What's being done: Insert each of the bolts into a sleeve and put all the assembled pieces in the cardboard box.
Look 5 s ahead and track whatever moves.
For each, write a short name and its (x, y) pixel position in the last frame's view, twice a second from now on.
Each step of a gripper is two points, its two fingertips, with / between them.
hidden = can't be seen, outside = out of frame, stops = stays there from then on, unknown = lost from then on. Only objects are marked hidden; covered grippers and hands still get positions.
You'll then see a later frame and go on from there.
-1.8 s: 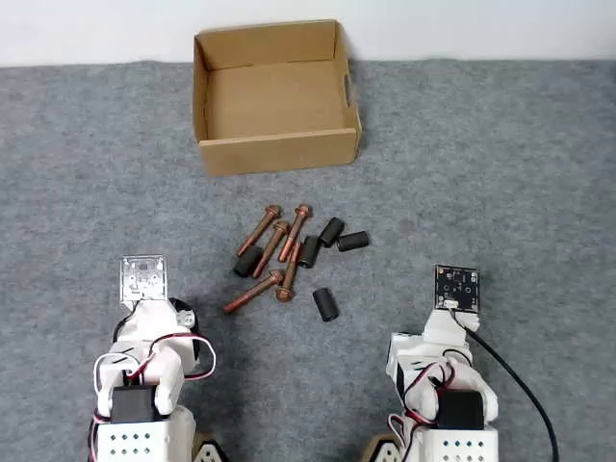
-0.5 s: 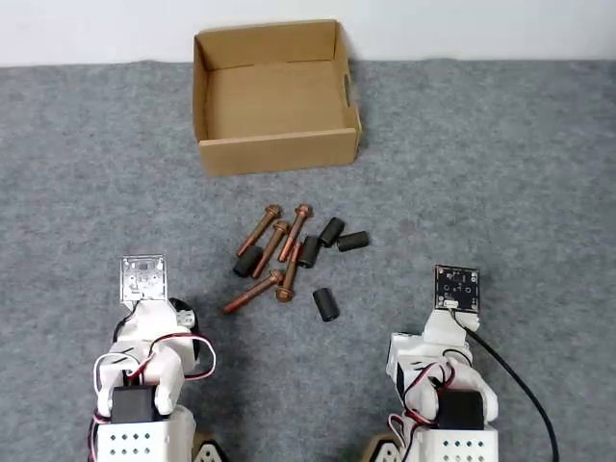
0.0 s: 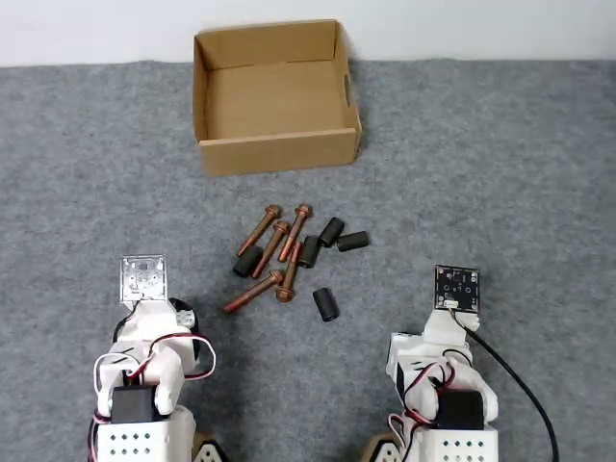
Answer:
right gripper: (410, 338)/(419, 339) (410, 338)/(419, 339) (409, 334)/(418, 334) (407, 330)/(417, 329) (383, 322)/(398, 315) (354, 312)/(375, 299) (324, 303)/(352, 283) (315, 307)/(346, 290) (316, 303)/(345, 289) (317, 294)/(346, 280) (318, 297)/(347, 285)

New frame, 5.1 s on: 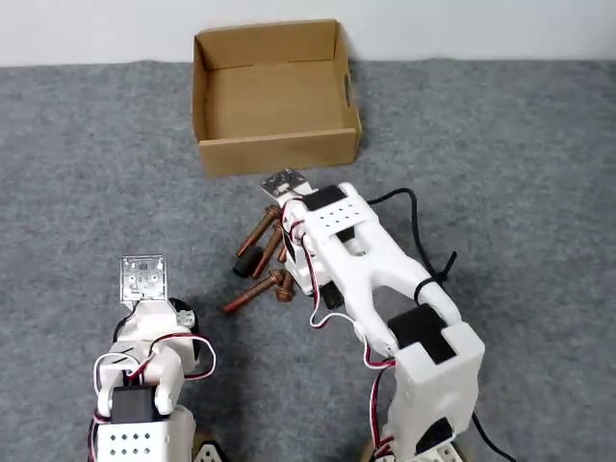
black sleeve: (330, 295) (329, 299) (348, 294) hidden (436, 296) (428, 319) stops
left gripper: (166, 306)/(173, 302) (166, 306)/(173, 302) (166, 306)/(173, 302) (169, 305)/(177, 301) (172, 304)/(180, 300) (177, 281)/(185, 278) (210, 276)/(225, 284) (238, 273)/(259, 289) (245, 274)/(266, 291) (251, 275)/(273, 293) (262, 276)/(270, 288)
right gripper: (319, 298)/(347, 287) (319, 302)/(341, 293) (339, 295)/(358, 289) (398, 281)/(421, 279) (423, 294)/(448, 297) (414, 317)/(440, 321) stops

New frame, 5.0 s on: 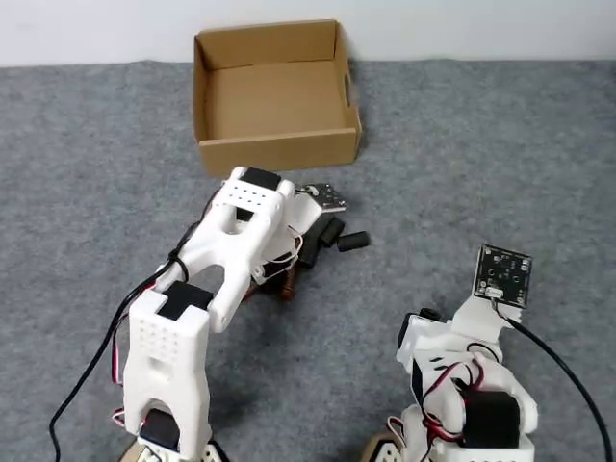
black sleeve: (429, 318) (429, 309) (365, 298) (307, 303) (285, 310) (286, 309) (289, 306) (290, 306) (304, 300) (369, 267) (337, 170)
copper bolt: (258, 287) (239, 265) (232, 238) (243, 240) (254, 262) (257, 275) (260, 283) (278, 295) (305, 299) (368, 270) (336, 175)
left gripper: (262, 276)/(270, 288) (244, 250)/(253, 261) (225, 224)/(241, 229) (222, 228)/(246, 228) (226, 248)/(252, 244) (230, 261)/(256, 258) (237, 270)/(262, 270) (239, 277)/(277, 292) (229, 281)/(270, 304) (165, 275)/(173, 273) (168, 284)/(175, 282)
right gripper: (414, 316)/(441, 321) (415, 309)/(442, 312) (352, 301)/(376, 296) (295, 308)/(318, 297) (273, 315)/(296, 301) (272, 314)/(294, 297) (272, 310)/(292, 290) (276, 312)/(295, 289) (291, 306)/(311, 284) (354, 265)/(380, 264) (322, 170)/(348, 167)

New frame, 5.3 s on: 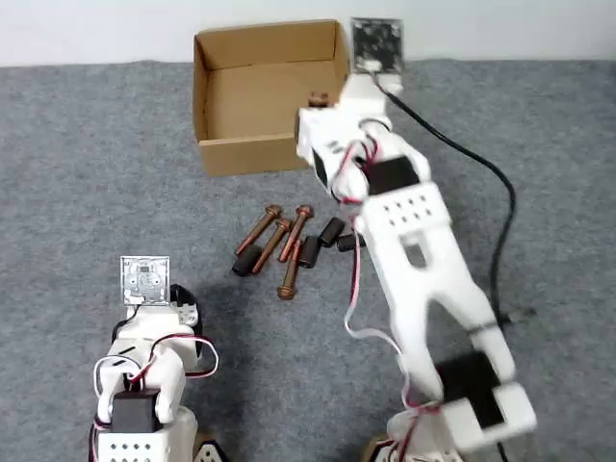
black sleeve: (318, 112) (292, 80) hidden hidden (295, 123) hidden (295, 123) stops
copper bolt: (317, 117) (292, 85) (291, 119) hidden (294, 130) hidden (294, 130) stops
right gripper: (303, 114)/(329, 110) (279, 82)/(302, 77) (280, 116)/(302, 110) (286, 119)/(314, 111) (297, 147)/(326, 138) (287, 198)/(318, 188) (295, 245)/(323, 238) (299, 250)/(324, 245) (304, 254)/(325, 251) (304, 246)/(326, 243) (341, 274)/(363, 269)

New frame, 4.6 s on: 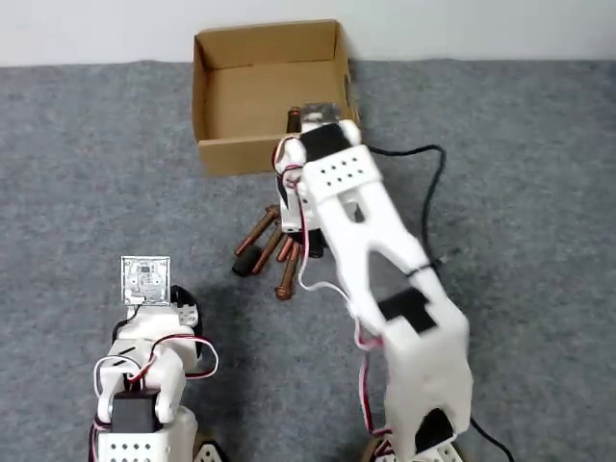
black sleeve: (316, 244) hidden hidden (393, 307) (393, 308) (392, 307) (392, 307) (392, 307) (386, 309) (370, 315) (329, 318)
copper bolt: (258, 229) (258, 229) (258, 229) (258, 229) (258, 229) (258, 229) hidden hidden hidden (218, 268) (239, 265)
left gripper: (169, 291)/(176, 288) (169, 291)/(176, 288) (172, 274)/(180, 272) (182, 255)/(193, 257) (218, 230)/(235, 241) (235, 216)/(253, 227) (249, 218)/(267, 228) (255, 218)/(268, 227) (240, 234)/(253, 241) (218, 251)/(232, 257) (228, 249)/(248, 253)
right gripper: (304, 244)/(326, 241) (350, 281)/(372, 276) (366, 296)/(390, 294) (378, 308)/(404, 309) (378, 309)/(404, 310) (377, 308)/(403, 309) (377, 308)/(403, 309) (377, 308)/(403, 309) (372, 310)/(398, 311) (357, 317)/(382, 316) (316, 321)/(340, 313)

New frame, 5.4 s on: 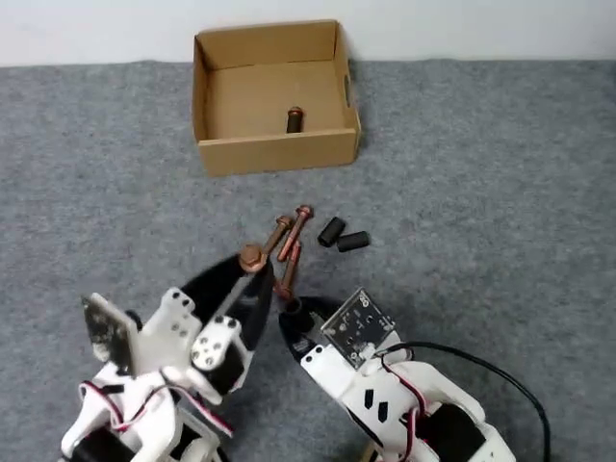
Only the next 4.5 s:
black sleeve: (296, 313) (297, 312) (298, 313) (298, 315) hidden hidden hidden hidden (317, 104) hidden
copper bolt: (267, 273) (274, 280) (287, 300) (300, 317) (314, 271) (329, 225) (343, 179) (315, 79) (316, 111) hidden
left gripper: (244, 257)/(269, 261) (253, 266)/(277, 268) (267, 286)/(290, 292) (262, 287)/(308, 313) (232, 294)/(266, 310) (203, 301)/(223, 307) (173, 308)/(181, 304) (159, 303)/(167, 299) stops
right gripper: (284, 318)/(305, 301) (282, 316)/(303, 296) (285, 320)/(304, 297) (287, 322)/(305, 297) (302, 268)/(323, 252) (318, 214)/(341, 206) (333, 160)/(359, 160) (301, 69)/(327, 69) (304, 107)/(328, 105) (307, 115)/(337, 112)

